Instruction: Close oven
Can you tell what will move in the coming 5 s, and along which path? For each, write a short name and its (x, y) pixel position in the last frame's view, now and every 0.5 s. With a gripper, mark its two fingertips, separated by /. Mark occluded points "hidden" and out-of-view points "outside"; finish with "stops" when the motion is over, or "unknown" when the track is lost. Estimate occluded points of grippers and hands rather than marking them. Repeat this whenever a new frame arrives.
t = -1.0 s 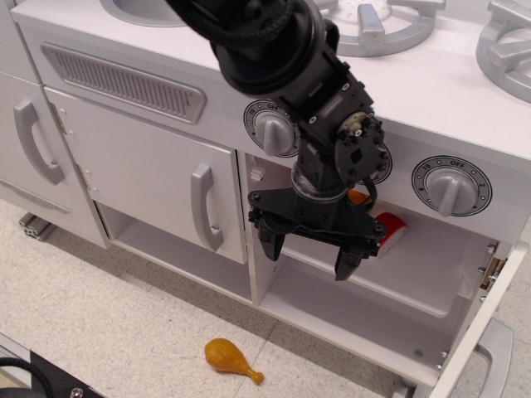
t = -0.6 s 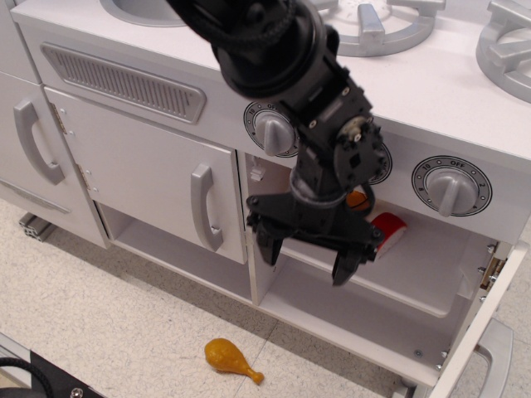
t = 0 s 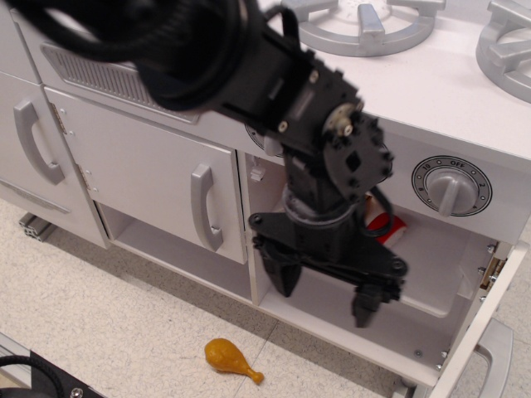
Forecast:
white oven door with window: (470, 365) (470, 365) hidden (422, 367) (358, 350) (357, 347) (357, 347) (353, 335) (355, 296) (360, 286) (363, 280)
black robot gripper: (286, 296)/(361, 327) (343, 341)/(433, 373) (373, 396)/(473, 396) (328, 350)/(414, 368) (275, 282)/(344, 317) (263, 275)/(336, 309) (261, 362)/(334, 396) (242, 348)/(308, 378) (251, 296)/(314, 315) (249, 285)/(311, 303) (243, 279)/(306, 297)

